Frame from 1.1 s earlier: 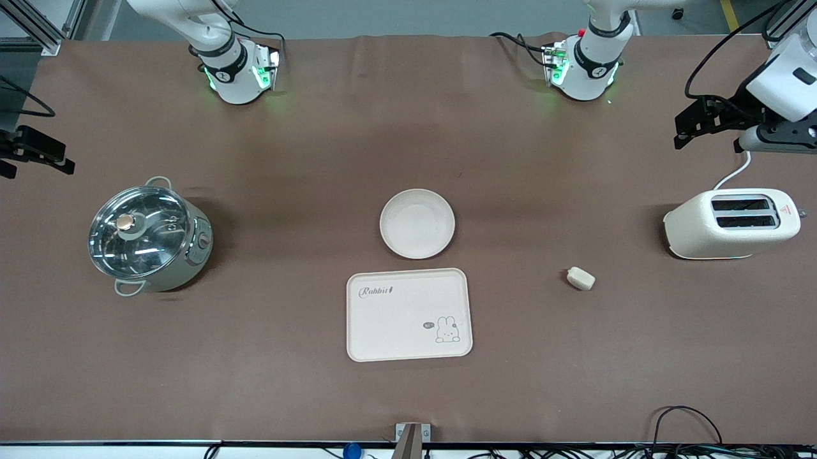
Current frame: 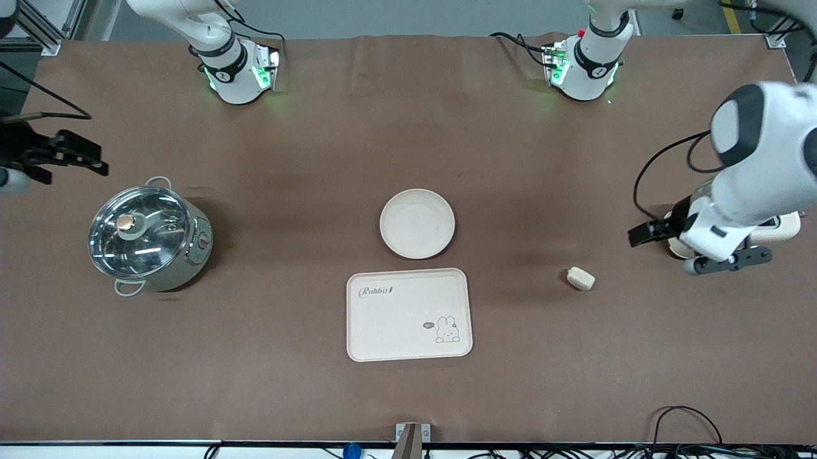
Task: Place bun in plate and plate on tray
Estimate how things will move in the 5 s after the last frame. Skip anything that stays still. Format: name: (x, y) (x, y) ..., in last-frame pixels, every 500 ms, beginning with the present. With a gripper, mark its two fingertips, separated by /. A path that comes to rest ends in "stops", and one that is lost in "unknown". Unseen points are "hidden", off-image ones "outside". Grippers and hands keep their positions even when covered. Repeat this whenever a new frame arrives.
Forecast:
small white bun: (581, 278) (581, 278) (581, 278) (567, 274) (531, 264) hidden hidden hidden (430, 232) (421, 265) (412, 300)
round cream plate: (417, 223) (417, 223) (417, 223) (417, 223) (417, 223) (417, 223) (417, 223) (418, 224) (419, 230) (412, 262) (404, 296)
robot's left gripper: (634, 242)/(675, 234) (590, 277)/(618, 258) (575, 290)/(598, 270) (572, 289)/(588, 275) (542, 280)/(550, 272) (454, 242)/(462, 233) (421, 231)/(431, 219) (424, 248)/(444, 221) (516, 262)/(548, 237) (628, 216)/(673, 202) (674, 161)/(728, 155)
robot's right gripper: (51, 178)/(103, 171) (149, 198)/(193, 189) (216, 217)/(257, 211) (293, 239)/(329, 238) (336, 229)/(368, 229) (355, 218)/(386, 216) (367, 223)/(386, 222) (378, 224)/(382, 224) (385, 222)/(387, 222) (375, 252)/(376, 252) (361, 295)/(362, 295)

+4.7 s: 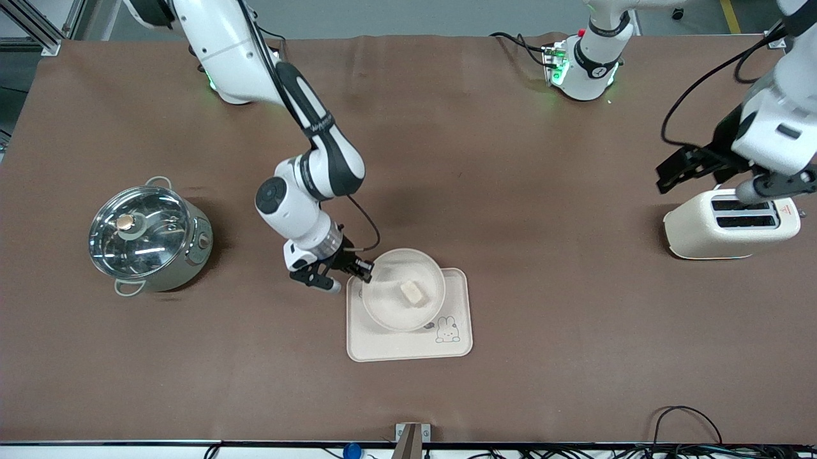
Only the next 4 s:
small white bun: (412, 293) (412, 305) (413, 315) stops
round cream plate: (403, 289) (404, 302) (405, 312) stops
robot's left gripper: (663, 188)/(714, 179) (670, 143)/(724, 139) (681, 140)/(736, 138) (676, 139)/(731, 138) (670, 140)/(725, 140) (665, 140)/(720, 140) stops
robot's right gripper: (367, 279)/(368, 279) (363, 302)/(364, 303) (371, 300)/(372, 301) (366, 297)/(379, 302) (349, 300)/(375, 310) (273, 282)/(301, 297) (126, 211)/(169, 221) (31, 135)/(84, 139) (19, 105)/(76, 108)

